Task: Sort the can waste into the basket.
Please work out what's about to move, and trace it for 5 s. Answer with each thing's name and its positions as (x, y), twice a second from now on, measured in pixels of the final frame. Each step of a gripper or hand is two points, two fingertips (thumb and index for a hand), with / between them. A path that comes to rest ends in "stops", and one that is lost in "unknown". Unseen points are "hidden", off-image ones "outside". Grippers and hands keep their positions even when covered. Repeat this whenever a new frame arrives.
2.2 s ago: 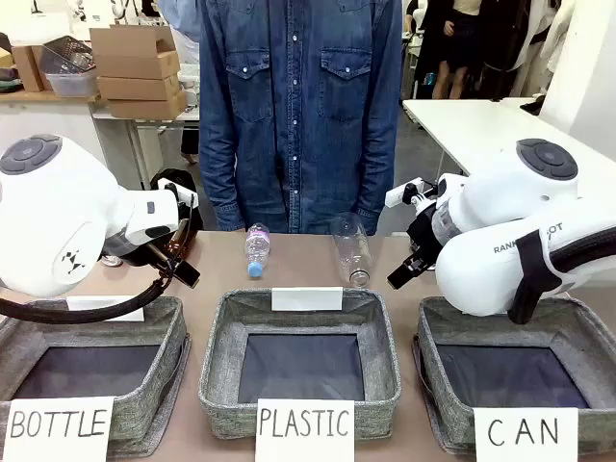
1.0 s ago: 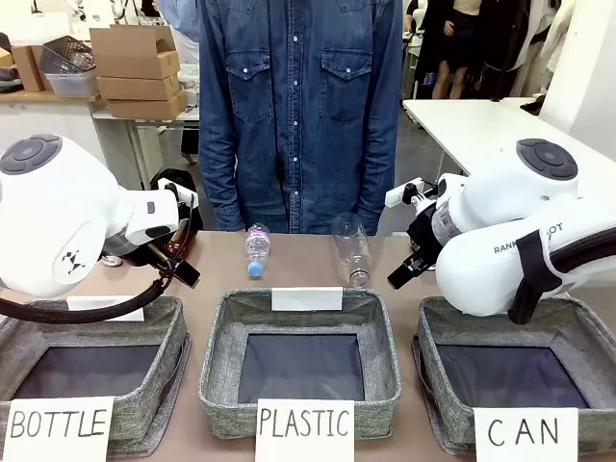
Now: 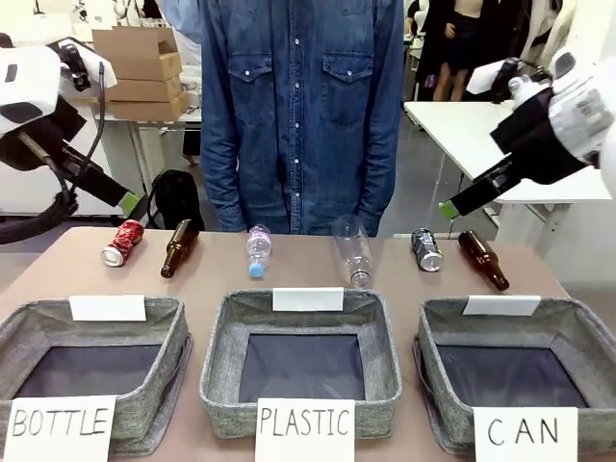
large clear plastic bottle: (351, 249) (351, 249) (351, 249) (351, 249) (351, 249) (351, 249) (322, 183) (300, 180) (295, 250) (291, 320) (291, 355)
hand on the right: outside outside outside outside (343, 177)/(339, 193) (335, 216)/(347, 225) (316, 159)/(326, 168) (296, 147)/(301, 160) (278, 219)/(289, 235) (260, 291)/(277, 310) (263, 301)/(282, 323)
robot's left gripper: (130, 207)/(95, 178) (145, 236)/(112, 210) (72, 185)/(57, 200) (64, 153)/(52, 194) (64, 155)/(52, 197) (63, 182)/(39, 211) (120, 176)/(79, 183) (115, 181)/(75, 189) (129, 201)/(90, 206) (139, 223)/(102, 225) (146, 243)/(109, 244)
robot's right gripper: (475, 190)/(440, 212) (468, 211)/(434, 232) (522, 202)/(522, 181) (554, 174)/(567, 125) (559, 187)/(576, 134) stops

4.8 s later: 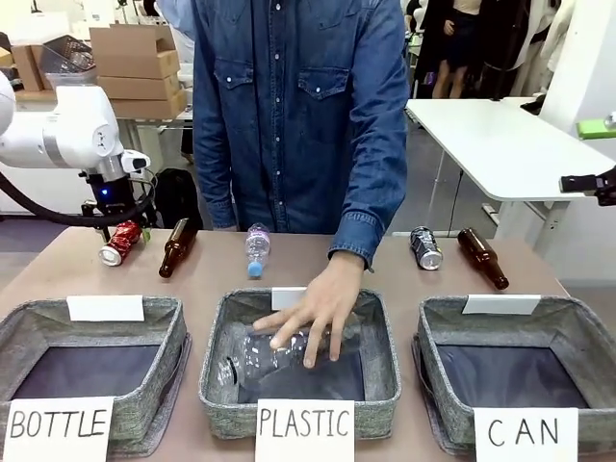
red soda can: (121, 243) (121, 243) (121, 243) (116, 228) (110, 214) (104, 221) (100, 245) (98, 250) (184, 273) (423, 345) (516, 361)
small water bottle with blue cap: (257, 250) (257, 250) (257, 250) (257, 250) (257, 250) (257, 250) (264, 229) (283, 176) (291, 39) (296, 10) (297, 12)
hand on the left: outside outside outside outside outside (247, 230)/(235, 239) (277, 206)/(263, 220) (284, 151)/(282, 189) (275, 35)/(289, 40) (272, 12)/(292, 8) (274, 12)/(292, 11)
hand on the right: (254, 325)/(272, 346) (277, 264)/(295, 287) (346, 235)/(353, 244) (342, 236)/(349, 246) (338, 236)/(344, 249) (341, 237)/(346, 250) (348, 237)/(353, 250) (348, 238)/(354, 251) (348, 238)/(354, 251) outside outside
robot's left gripper: (146, 241)/(109, 241) (140, 240)/(111, 241) (129, 246)/(122, 246) (132, 246)/(118, 246) (129, 224)/(114, 227) (128, 210)/(112, 218) (104, 246)/(92, 255) (117, 250)/(103, 259) (181, 258)/(173, 262) (442, 360)/(422, 340) (537, 386)/(526, 362)
robot's right gripper: (560, 185)/(576, 132) (560, 185)/(576, 132) (560, 185)/(576, 132) (560, 185)/(576, 132) (560, 185)/(576, 132) (560, 185)/(576, 132) (560, 185)/(576, 132) (560, 186)/(576, 132) (560, 186)/(576, 132) outside outside

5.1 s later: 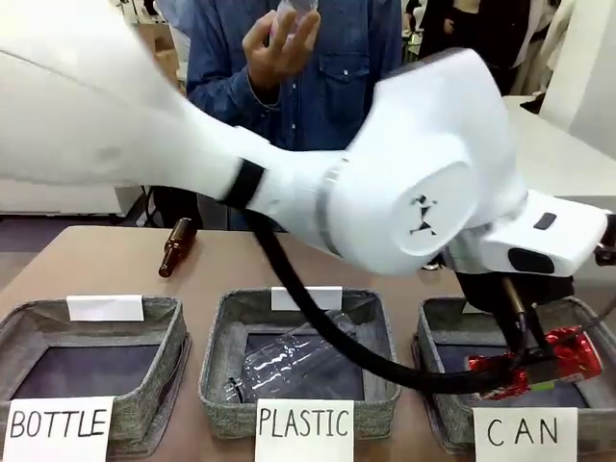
red soda can: (534, 364) (533, 345) (545, 382) (549, 393) stops
small water bottle with blue cap: (297, 13) (299, 17) (299, 17) hidden hidden (299, 17) (271, 222) (247, 347) (244, 363) stops
hand on the left: (274, 13)/(292, 12) (276, 18)/(295, 20) (276, 19)/(295, 21) outside outside (276, 17)/(295, 20) (285, 187)/(255, 222) (278, 302)/(255, 328) (278, 228)/(261, 236) (246, 223)/(238, 231) (225, 234)/(218, 245)
hand on the right: outside outside outside outside outside outside (356, 238)/(362, 250) (359, 235)/(364, 248) (354, 236)/(360, 249) (341, 236)/(347, 249) (335, 236)/(341, 248)
robot's left gripper: (547, 383)/(536, 360) (548, 360)/(529, 330) (550, 367)/(520, 319) (514, 351)/(475, 303) (324, 319)/(289, 279) (154, 244)/(130, 249) (26, 152)/(46, 213) (59, 166)/(67, 220) stops
robot's right gripper: outside outside outside outside outside (566, 177)/(582, 111) (539, 164)/(555, 97) (541, 164)/(556, 97) (542, 164)/(557, 97) (513, 189)/(491, 143) (480, 234)/(432, 226)

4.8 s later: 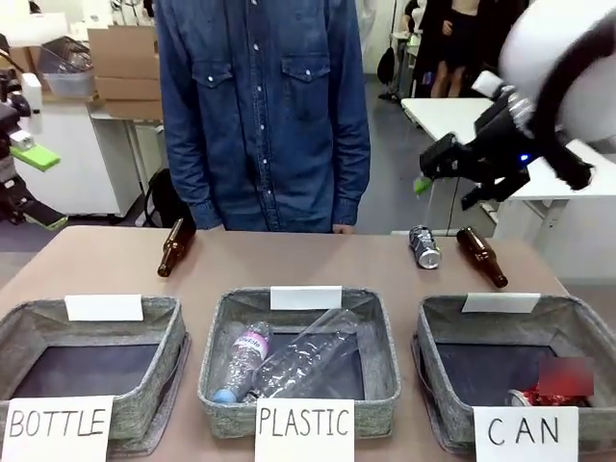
brown glass bottle: (482, 257) (482, 257) (482, 257) (482, 257) (487, 247) (375, 123) (307, 50) (295, 54) (238, 49) (146, 232) (84, 371)
hand on the left: (225, 234)/(218, 245) outside outside outside outside outside (264, 173)/(258, 190) (288, 47)/(282, 69) (255, 38)/(227, 40) (169, 224)/(131, 239) (103, 359)/(56, 392)
hand on the right: (334, 235)/(340, 247) (337, 237)/(343, 249) (400, 197)/(392, 211) (451, 245)/(469, 249) (475, 249)/(502, 253) (380, 119)/(366, 130) (322, 42)/(286, 61) (322, 71)/(295, 94) (332, 201)/(333, 210) (347, 229)/(352, 234) (357, 231)/(361, 237)
robot's right gripper: (464, 210)/(421, 191) (484, 235)/(436, 228) (472, 246)/(428, 242) (471, 240)/(429, 233) (573, 231)/(517, 217) (560, 238)/(507, 223) (537, 209)/(522, 156) (560, 203)/(558, 140) (535, 202)/(510, 155) (469, 227)/(428, 212) (461, 237)/(422, 228)

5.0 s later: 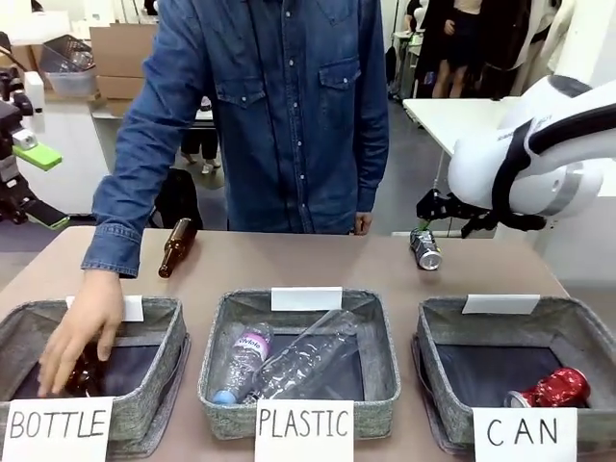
black drink can: (425, 248) (425, 248) (425, 248) (425, 248) (423, 248) (434, 252) (485, 268) (537, 285) (573, 304) (543, 333) (513, 362)
brown glass bottle: (178, 246) (178, 246) (178, 246) (178, 246) (178, 246) (186, 232) (223, 160) (260, 88) (274, 61) (195, 212) (115, 364)
hand on the left: (103, 359)/(56, 392) (208, 187)/(196, 193) (220, 235)/(214, 246) (219, 235)/(212, 246) (221, 228)/(213, 240) (222, 195)/(214, 206) (239, 139)/(239, 146) (256, 84)/(263, 86) (258, 70)/(267, 69) (198, 221)/(187, 223) (138, 372)/(108, 378)
hand on the right: (357, 231)/(361, 237) (350, 235)/(356, 246) (336, 234)/(342, 244) (332, 234)/(338, 245) (336, 235)/(342, 246) (346, 236)/(352, 249) (349, 237)/(354, 249) (351, 238)/(357, 250) (353, 238)/(359, 250) (354, 235)/(360, 244) (354, 232)/(360, 239)
robot's right gripper: (461, 237)/(422, 228) (451, 243)/(413, 236) (443, 254)/(408, 250) (426, 256)/(417, 255) (425, 257)/(419, 256) (430, 253)/(414, 252) (493, 254)/(476, 249) (604, 300)/(588, 294) (595, 312)/(574, 305) (599, 309)/(573, 300) (601, 305)/(570, 292)

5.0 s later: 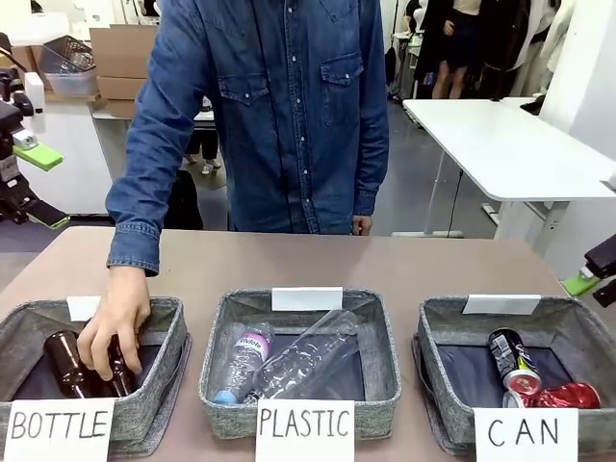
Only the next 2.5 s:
hand on the left: (138, 372)/(108, 378) (169, 318)/(149, 327) (201, 265)/(189, 276) outside outside (232, 235)/(224, 246)
hand on the right: (354, 232)/(360, 239) (345, 233)/(351, 241) (336, 233)/(342, 243) (330, 236)/(337, 247) (338, 236)/(344, 248) (343, 237)/(348, 248)
robot's right gripper: (601, 305)/(570, 292) (551, 246)/(547, 195) (517, 230)/(519, 175) (531, 228)/(537, 170) stops

